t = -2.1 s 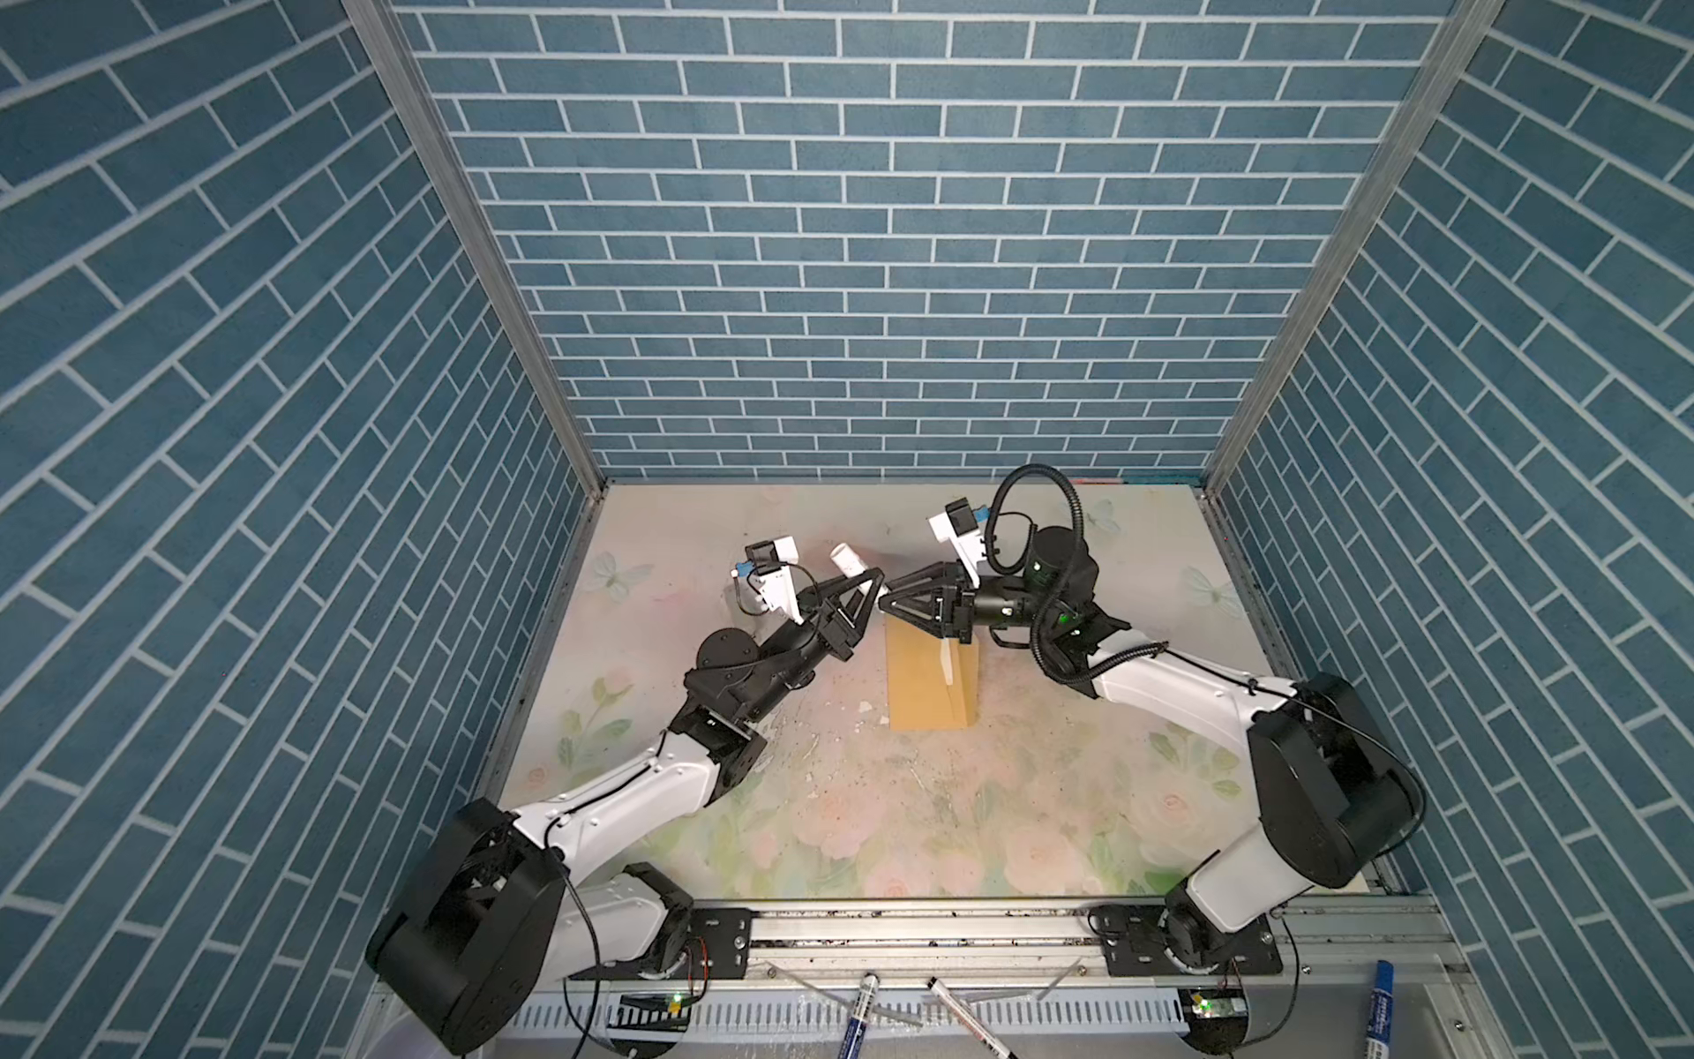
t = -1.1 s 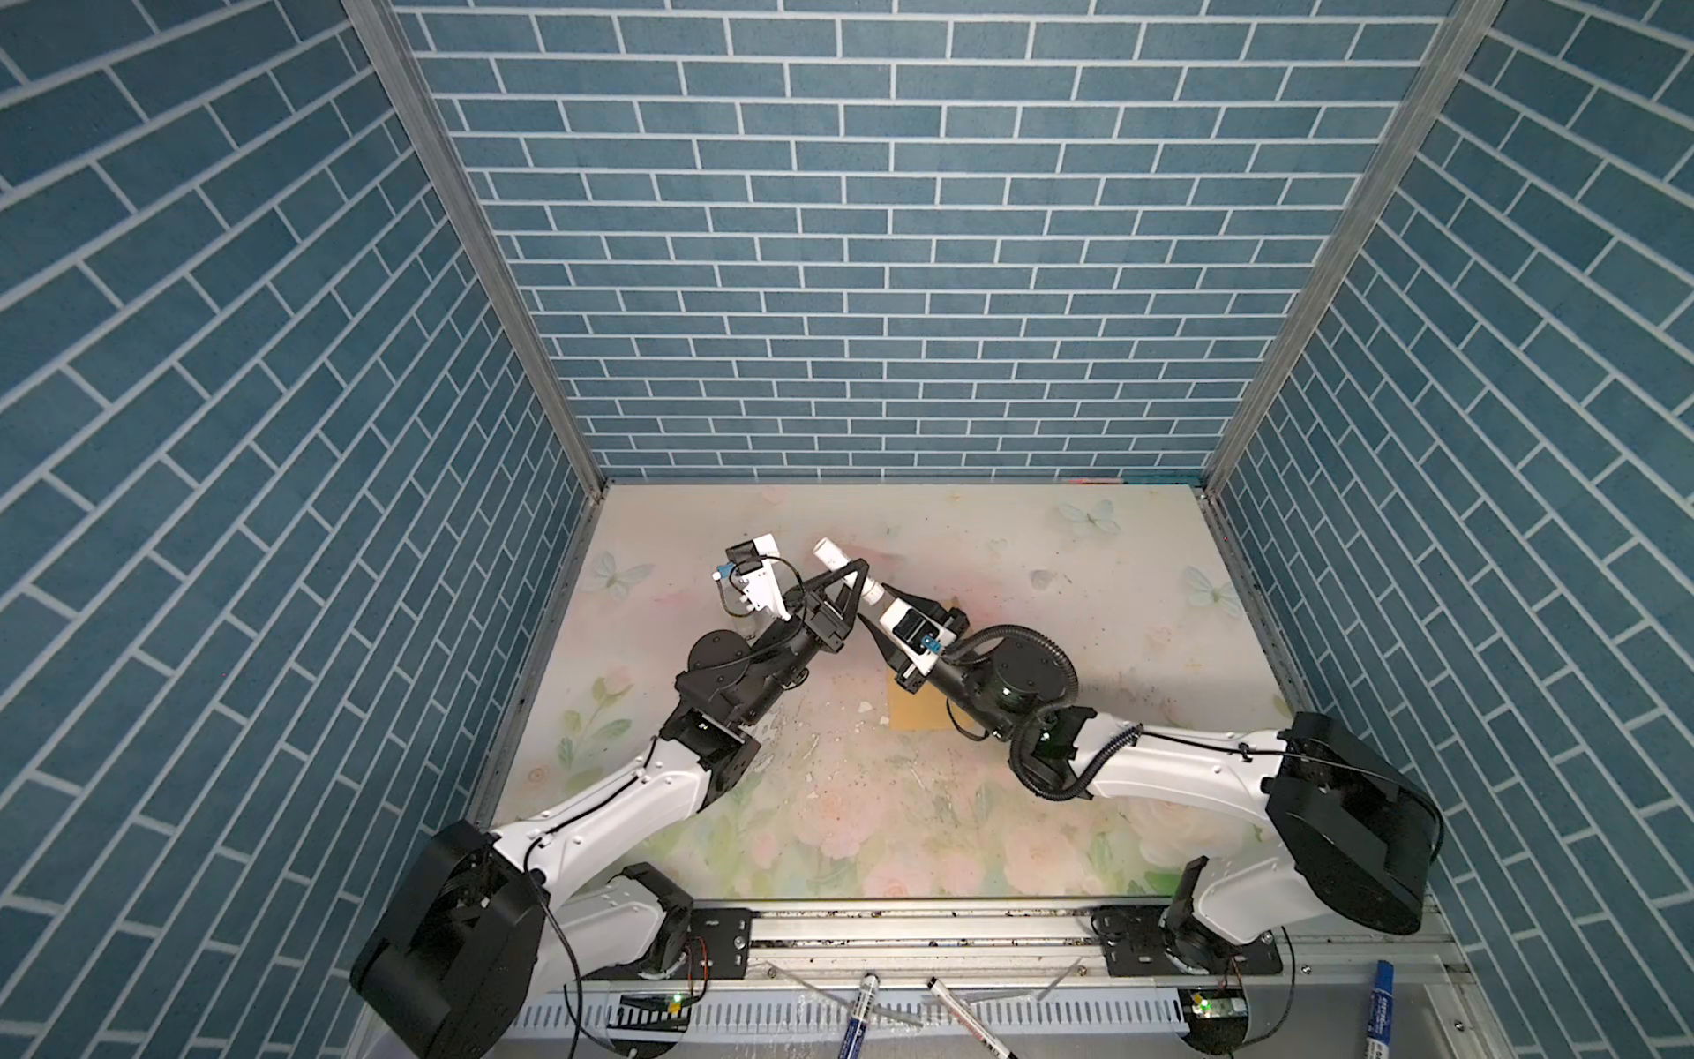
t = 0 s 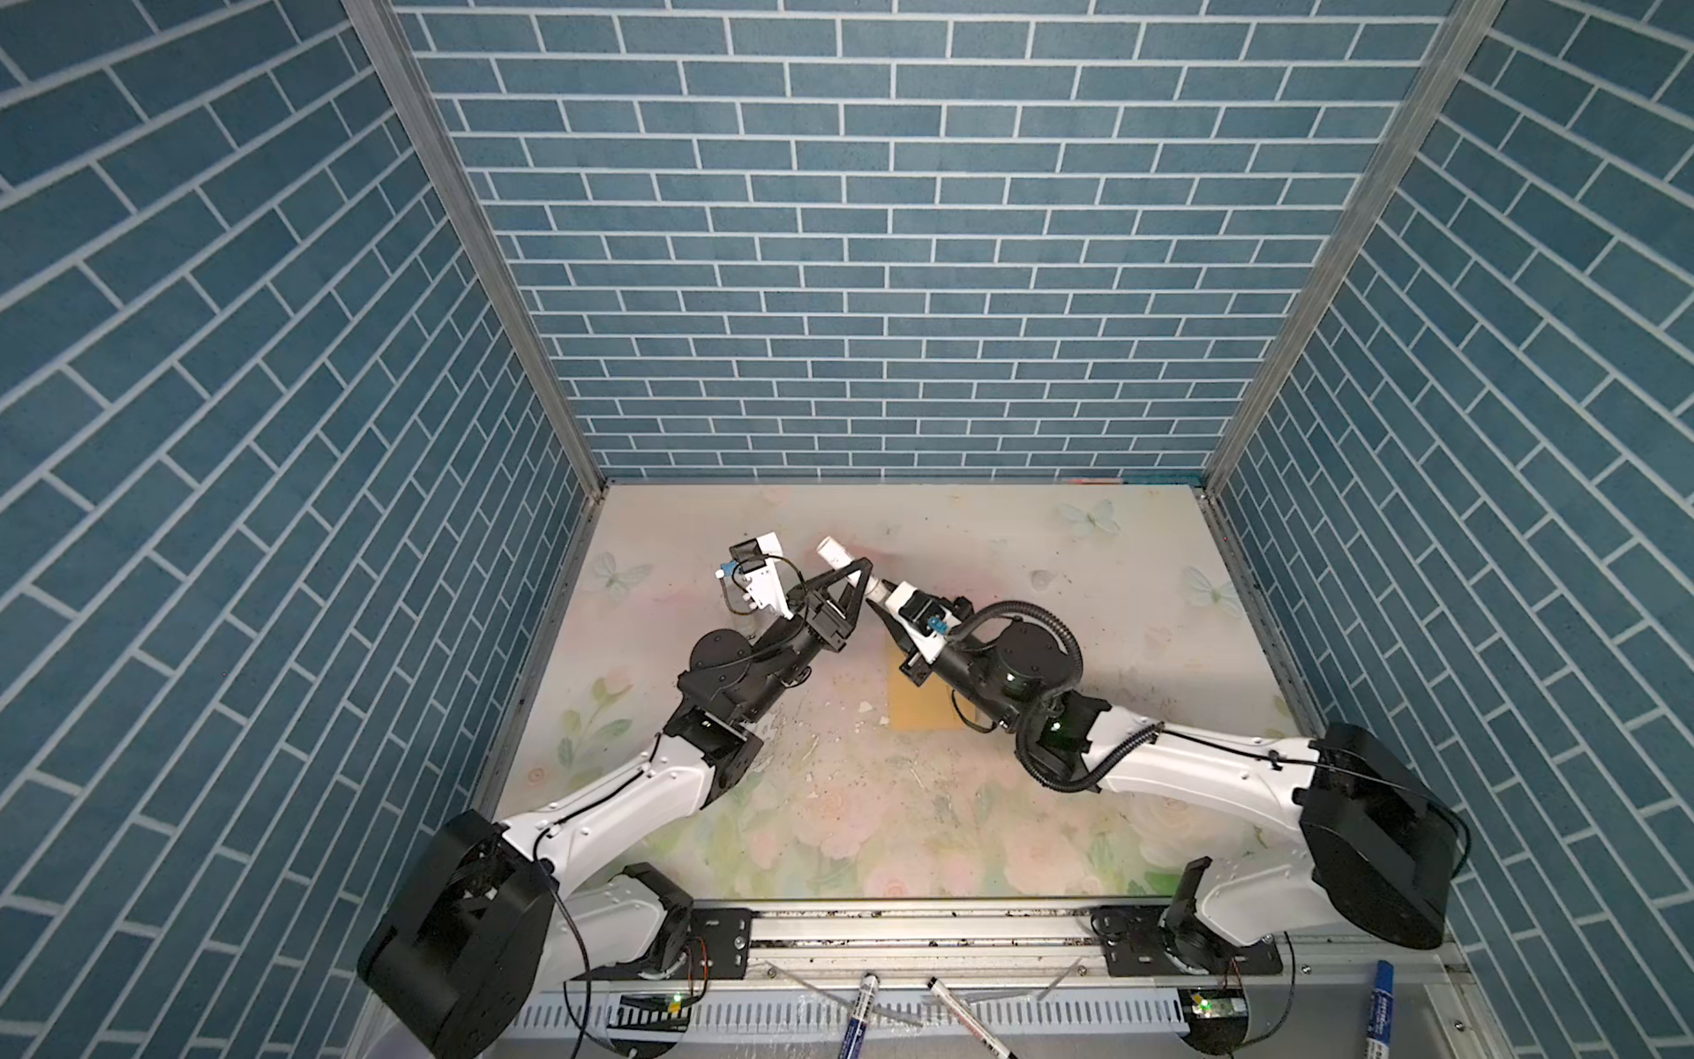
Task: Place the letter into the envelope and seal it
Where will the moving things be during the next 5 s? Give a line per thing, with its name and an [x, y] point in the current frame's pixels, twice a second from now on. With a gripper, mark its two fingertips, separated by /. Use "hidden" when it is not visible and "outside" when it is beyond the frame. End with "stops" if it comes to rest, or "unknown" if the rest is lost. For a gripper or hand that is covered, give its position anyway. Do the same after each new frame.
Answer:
robot's right gripper: [870, 598]/[882, 584] [888, 587]/[891, 578] [886, 586]/[885, 580] [889, 602]/[914, 563] [867, 606]/[890, 577] [874, 595]/[885, 581] [885, 589]/[893, 577] [888, 580]/[886, 574] [906, 559]/[908, 545] [889, 595]/[914, 562] [872, 606]/[891, 581]

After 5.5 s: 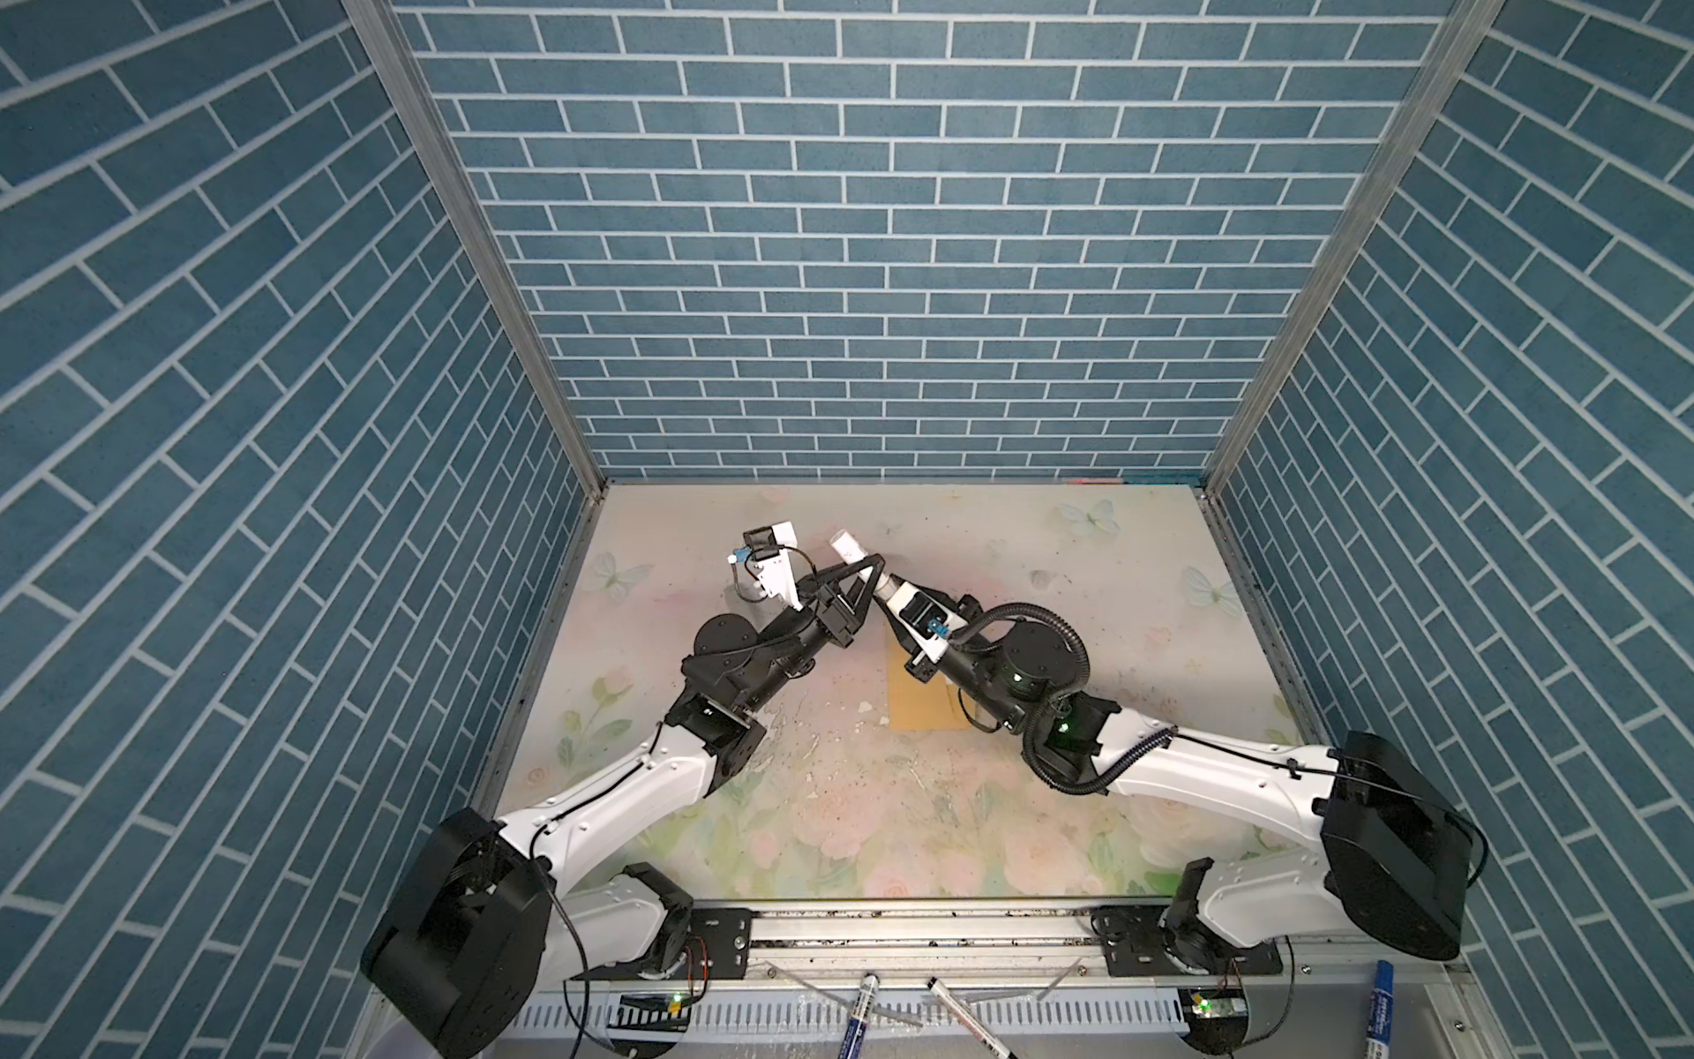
robot's right gripper: [874, 597]/[890, 580] [877, 588]/[887, 576] [880, 585]/[881, 579] [880, 579]/[881, 568] [869, 607]/[901, 565] [864, 593]/[885, 572] [871, 586]/[885, 573] [877, 585]/[890, 572] [892, 583]/[893, 575] [892, 578]/[891, 571] [892, 593]/[920, 555]

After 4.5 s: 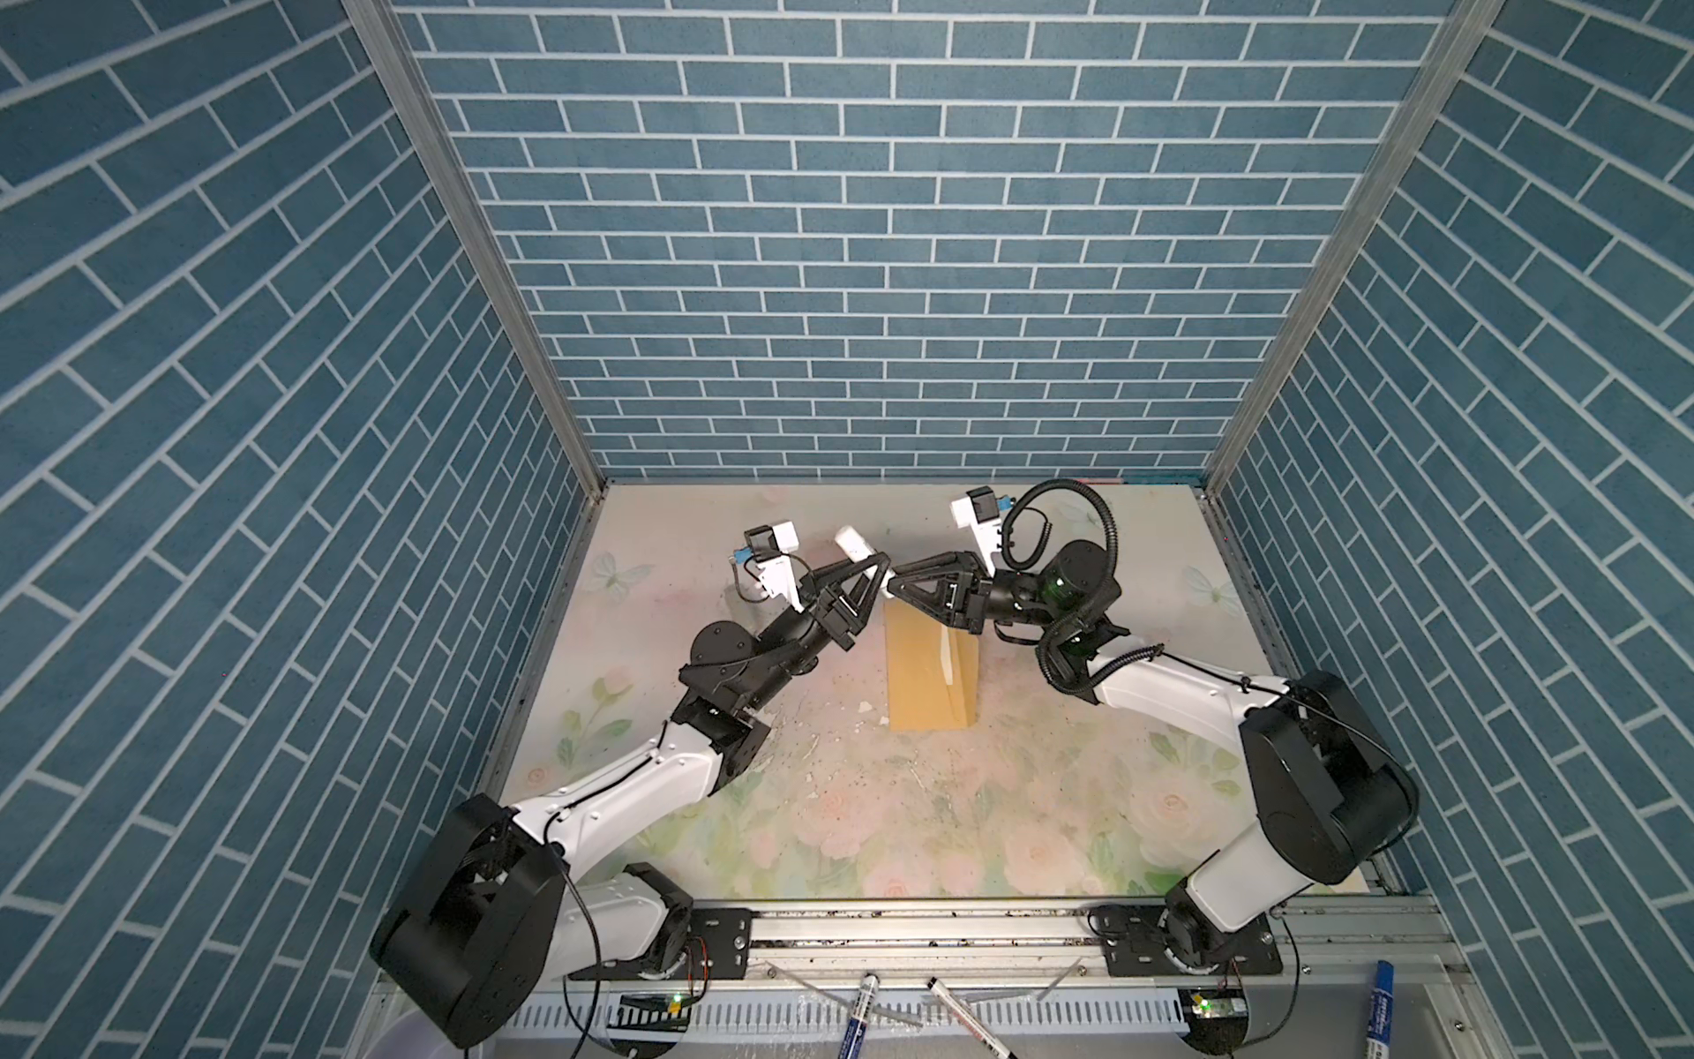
robot's right gripper: [892, 578]/[891, 571] [892, 593]/[920, 555] [873, 599]/[900, 569] [877, 591]/[893, 574] [885, 588]/[897, 575] [897, 579]/[897, 572] [921, 535]/[924, 527] [886, 604]/[913, 569] [873, 600]/[894, 576] [879, 591]/[893, 576] [886, 585]/[897, 571]

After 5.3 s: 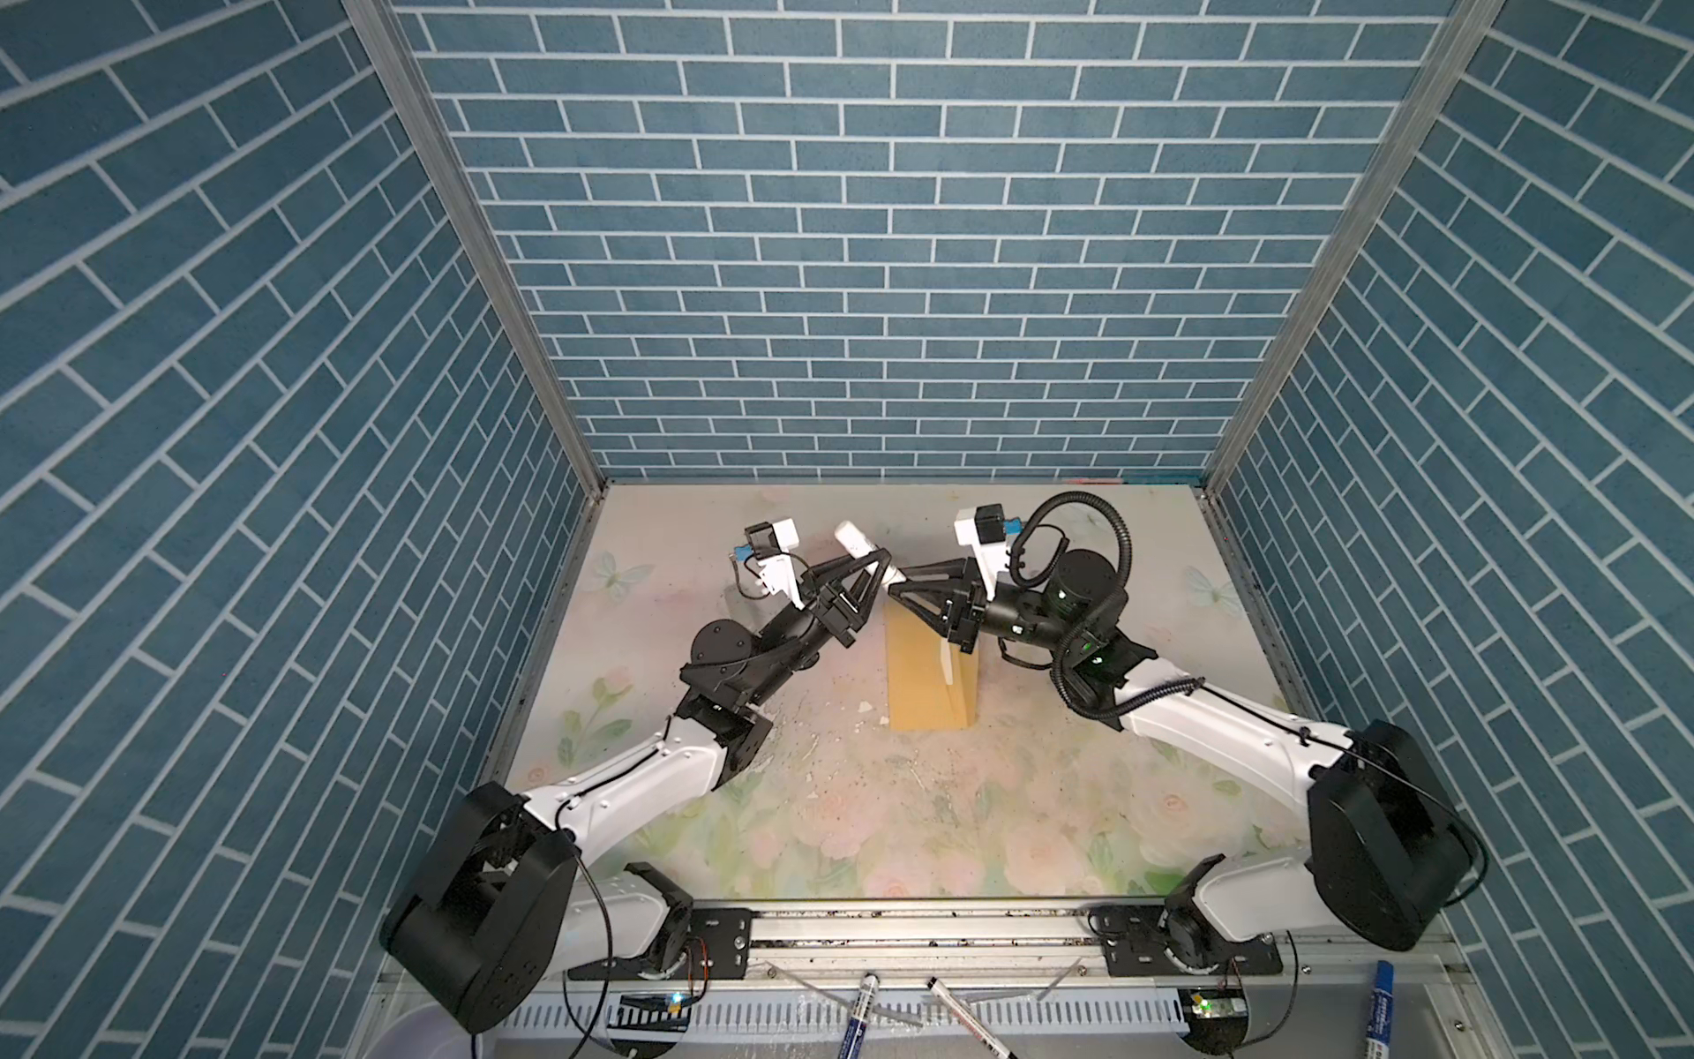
white glue stick: [868, 553] [867, 553] [870, 562] [866, 564] [862, 559] [859, 558] [859, 557] [859, 563] [842, 586] [835, 602] [834, 608]
robot's left gripper: [882, 552]/[888, 555] [878, 548]/[885, 551] [879, 558]/[888, 562] [875, 559]/[883, 562] [871, 553]/[879, 555] [870, 553]/[878, 555] [869, 551]/[877, 553] [875, 558]/[883, 561] [844, 584]/[857, 588] [838, 597]/[852, 601] [837, 604]/[851, 609]
robot's right gripper: [893, 583]/[897, 573] [894, 574]/[894, 568] [928, 546]/[938, 528] [906, 596]/[937, 558] [870, 608]/[894, 580] [873, 591]/[888, 576] [877, 584]/[889, 571] [882, 595]/[892, 579] [946, 559]/[998, 527] [954, 581]/[1006, 559] [951, 621]/[981, 615]

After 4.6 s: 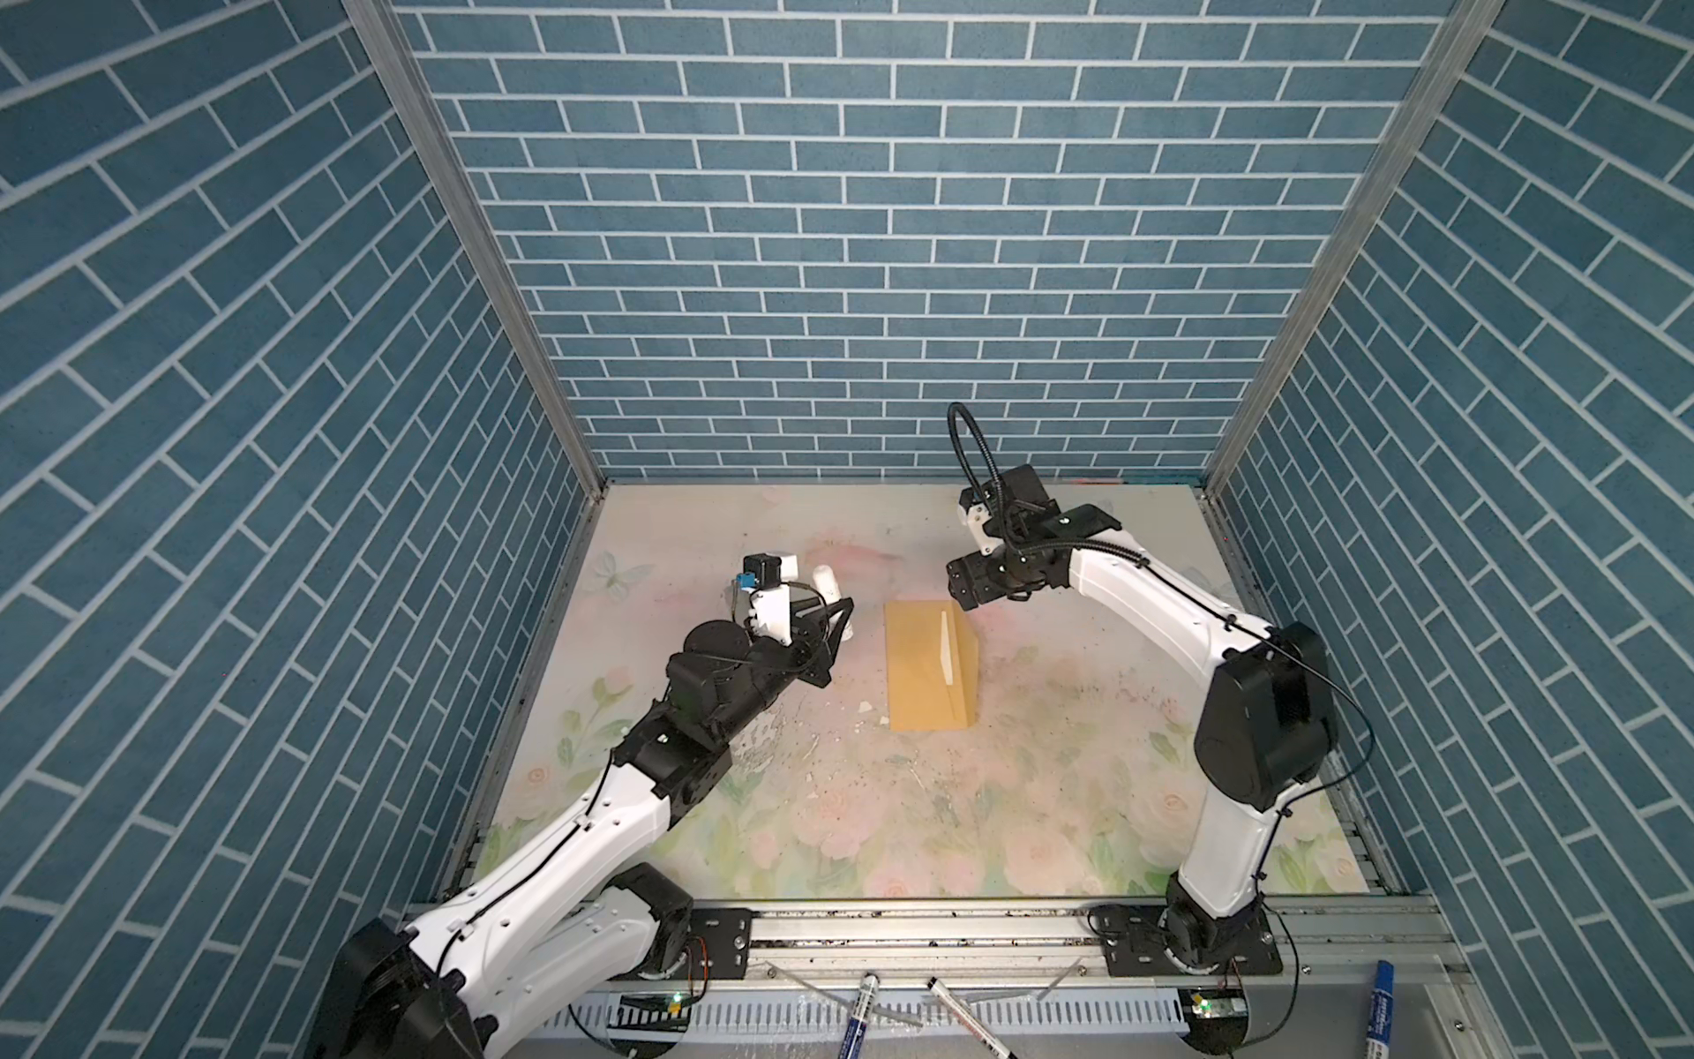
white glue stick: [834, 604] [834, 609] [832, 610] [831, 612] [837, 613] [843, 614] [855, 606] [868, 595] stops
brown paper envelope: [932, 665] [932, 665] [930, 635] [929, 606] [929, 628] [929, 650] stops
robot's left gripper: [837, 598]/[851, 602] [837, 605]/[851, 610] [836, 609]/[850, 613] [837, 608]/[851, 612] [842, 606]/[855, 611] [848, 610]/[861, 614] [855, 606]/[867, 607] [877, 593]/[883, 587] stops
robot's right gripper: [951, 590]/[1001, 572] [952, 623]/[978, 619] [958, 629]/[959, 629] [963, 577]/[964, 578] [990, 623]/[990, 624] [976, 641]/[979, 654] [963, 616]/[998, 647] [919, 631]/[970, 594] [887, 636]/[922, 596] [875, 614]/[898, 587] [876, 600]/[889, 585]

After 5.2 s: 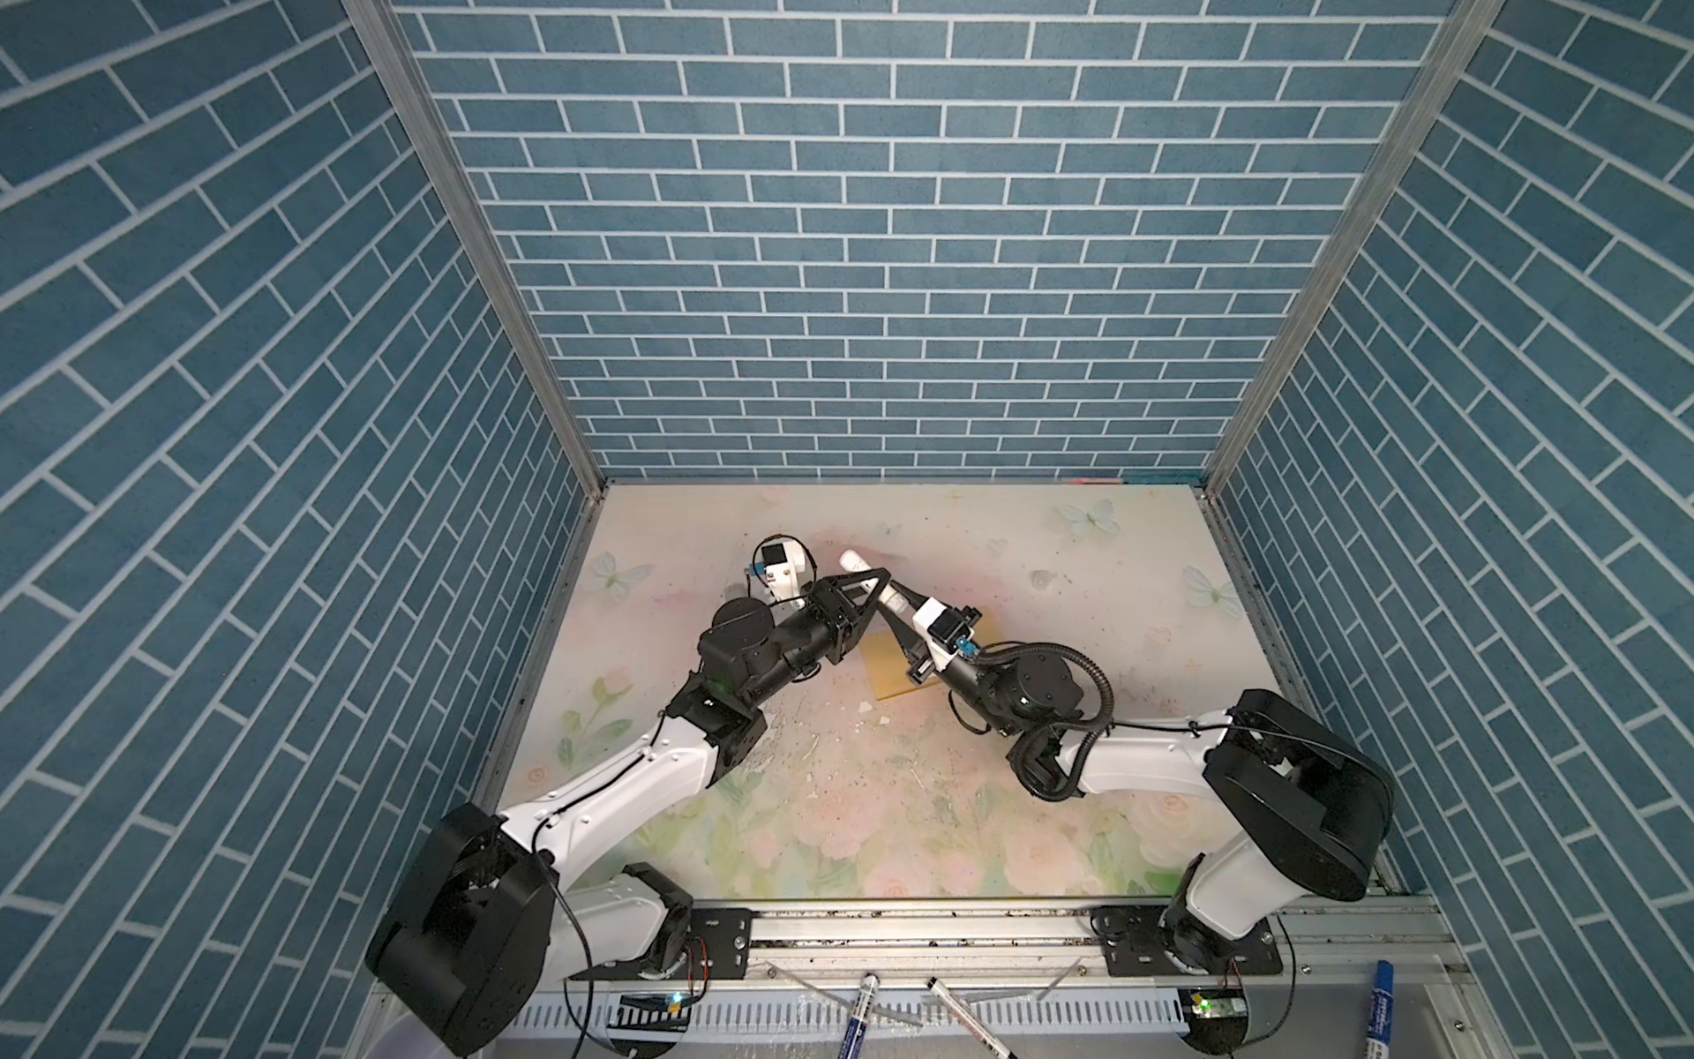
white glue stick: [873, 582] [900, 575] [951, 582] [939, 622] [919, 655] [914, 656] [906, 654] [908, 637] [914, 627] [939, 607] [947, 611]
robot's left gripper: [886, 584]/[888, 574] [851, 581]/[873, 565] [829, 585]/[877, 629] [883, 616]/[912, 680] [912, 634]/[925, 685] [918, 649]/[923, 668] [913, 646]/[920, 663] [915, 624]/[925, 641] [916, 624]/[925, 640] [891, 619]/[917, 650] [875, 629]/[887, 631]
robot's right gripper: [877, 598]/[891, 584] [902, 587]/[917, 574] [953, 577]/[967, 566] [935, 631]/[945, 619] [921, 648]/[929, 637] [918, 659]/[925, 647] [923, 647]/[952, 607] [909, 632]/[935, 602] [902, 633]/[911, 622] [943, 594]/[956, 587] [941, 607]/[954, 602]

